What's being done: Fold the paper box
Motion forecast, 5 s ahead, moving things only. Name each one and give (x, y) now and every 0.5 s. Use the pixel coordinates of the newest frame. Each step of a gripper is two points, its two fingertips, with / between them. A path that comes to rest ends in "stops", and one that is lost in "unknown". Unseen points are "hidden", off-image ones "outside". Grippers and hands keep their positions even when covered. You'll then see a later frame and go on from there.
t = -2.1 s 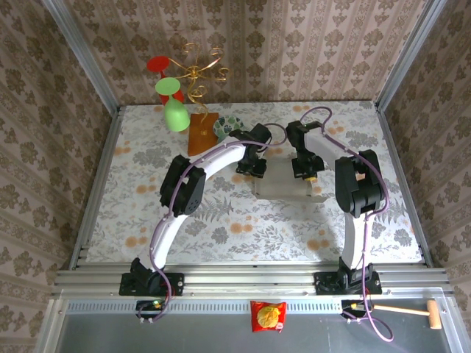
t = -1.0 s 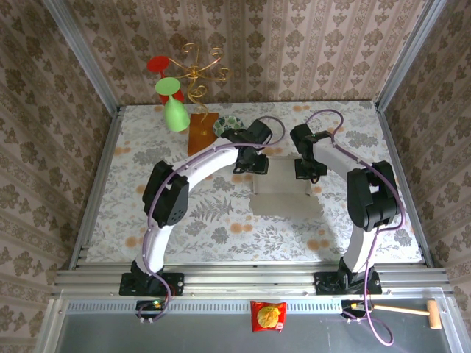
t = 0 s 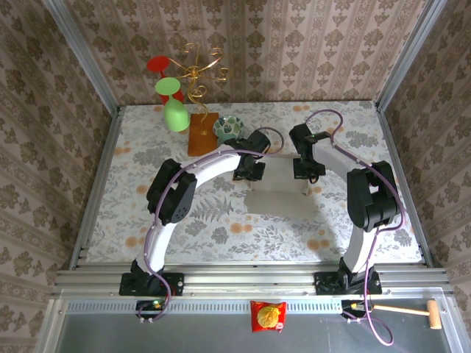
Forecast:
robot's right gripper: (308, 176)/(309, 176) (314, 177)/(314, 177) (313, 174)/(313, 174) (306, 175)/(313, 176) (306, 178)/(311, 178) (310, 178)/(311, 178) (311, 178)/(312, 178) (306, 178)/(311, 179) (306, 185)/(310, 186) (309, 182)/(310, 182) (300, 162)/(313, 165)

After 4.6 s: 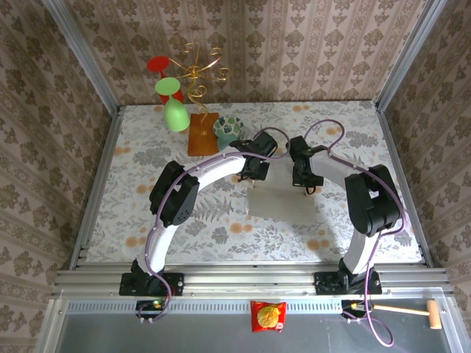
robot's left gripper: (254, 173)/(255, 173) (254, 173)/(254, 174) (254, 173)/(254, 174) (253, 174)/(254, 174) (249, 169)/(259, 171) (252, 145)/(264, 142) (244, 153)/(255, 152) (245, 187)/(250, 187) (259, 220)/(260, 220) (255, 189)/(255, 189) (247, 186)/(247, 185)
robot's right gripper: (309, 182)/(310, 182) (303, 153)/(317, 158) (312, 155)/(320, 164) (312, 166)/(314, 169) (313, 170)/(315, 172) (313, 173)/(315, 176) (314, 170)/(319, 175) (306, 160)/(310, 163) (292, 167)/(296, 170) (292, 182)/(296, 186) (297, 182)/(300, 186)

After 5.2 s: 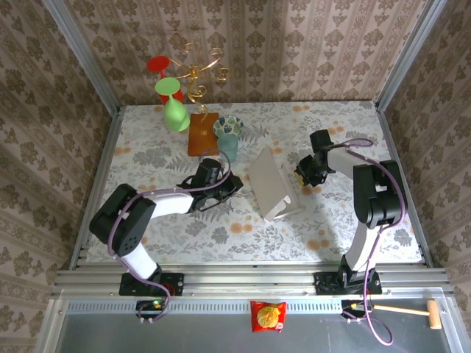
white paper box: (274, 187) (275, 185) (277, 183) (268, 180) (257, 178) (252, 181) (247, 183) (245, 184) stops
robot's left gripper: (243, 184)/(243, 184) (255, 189)/(255, 188) (258, 181)/(258, 181) (254, 169)/(254, 169) (248, 158)/(249, 157) (220, 163)/(222, 162) (204, 184)/(206, 182) (196, 170)/(204, 167) (195, 174)/(199, 171) (207, 173)/(209, 170) (218, 169)/(221, 164)
robot's right gripper: (297, 176)/(300, 180) (296, 177)/(298, 181) (293, 177)/(295, 180) (291, 178)/(291, 181) (288, 190)/(290, 197) (300, 159)/(302, 162) (280, 178)/(281, 181) (291, 160)/(296, 164) (284, 146)/(288, 150) (267, 155)/(271, 159) (264, 161)/(268, 167)

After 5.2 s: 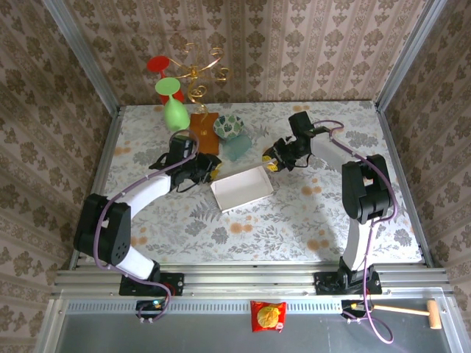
white paper box: (242, 186) (242, 187) (241, 188) (241, 188) (246, 182) (250, 178) (250, 179) (248, 179) (248, 177) (251, 176) (252, 175)
robot's left gripper: (218, 170)/(221, 164) (192, 164)/(200, 159) (189, 172)/(196, 169) (193, 179)/(201, 179) (184, 174)/(190, 170) (206, 161)/(209, 152) (218, 162)/(220, 153) (214, 163)/(216, 153) (219, 164)/(221, 155) (223, 163)/(225, 156) (225, 163)/(225, 160)
robot's right gripper: (264, 160)/(267, 166) (273, 144)/(281, 150) (255, 164)/(264, 173) (247, 162)/(250, 171) (257, 156)/(257, 157) stops

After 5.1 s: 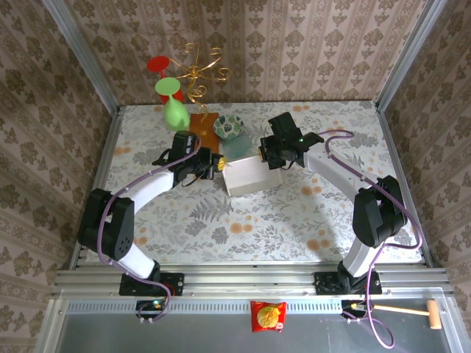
white paper box: (252, 175) (253, 174) (255, 174) (254, 174) (254, 174) (254, 174) (253, 176) (252, 181) (251, 184) stops
robot's left gripper: (225, 163)/(225, 161) (226, 164)/(226, 164) (226, 165)/(226, 165) (225, 165)/(225, 165) (225, 166)/(225, 166) (225, 165)/(225, 164) (225, 166)/(225, 166) (224, 175)/(225, 173) (220, 181)/(223, 176) (218, 185)/(222, 180) (216, 187)/(221, 184)
robot's right gripper: (260, 154)/(260, 155) (259, 154)/(260, 159) (277, 142)/(282, 156) (289, 140)/(294, 150) (278, 144)/(282, 151) (277, 149)/(279, 154) (277, 155)/(279, 157) (277, 162)/(277, 163) (277, 167)/(278, 168) (276, 171)/(276, 172) (279, 177)/(279, 177)

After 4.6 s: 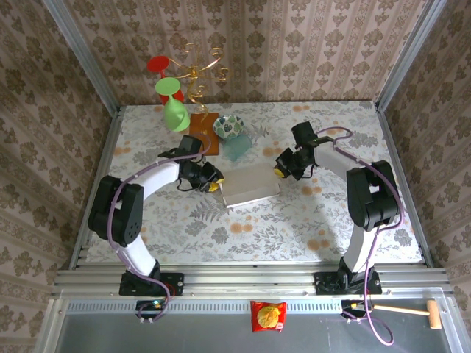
robot's left gripper: (218, 186)/(222, 181) (215, 188)/(220, 185) (218, 190)/(222, 188) (219, 190)/(222, 188) (220, 190)/(222, 189) (220, 189)/(221, 189) (220, 190)/(221, 189) (214, 197)/(214, 197) (213, 194)/(215, 193) (216, 188)/(218, 186) (212, 175)/(217, 169)
robot's right gripper: (276, 172)/(276, 172) (280, 177)/(280, 178) (276, 169)/(282, 173) (271, 181)/(278, 185) (272, 183)/(275, 185) (274, 180)/(280, 184) (271, 177)/(282, 183) (263, 176)/(272, 183) (262, 179)/(267, 183) stops

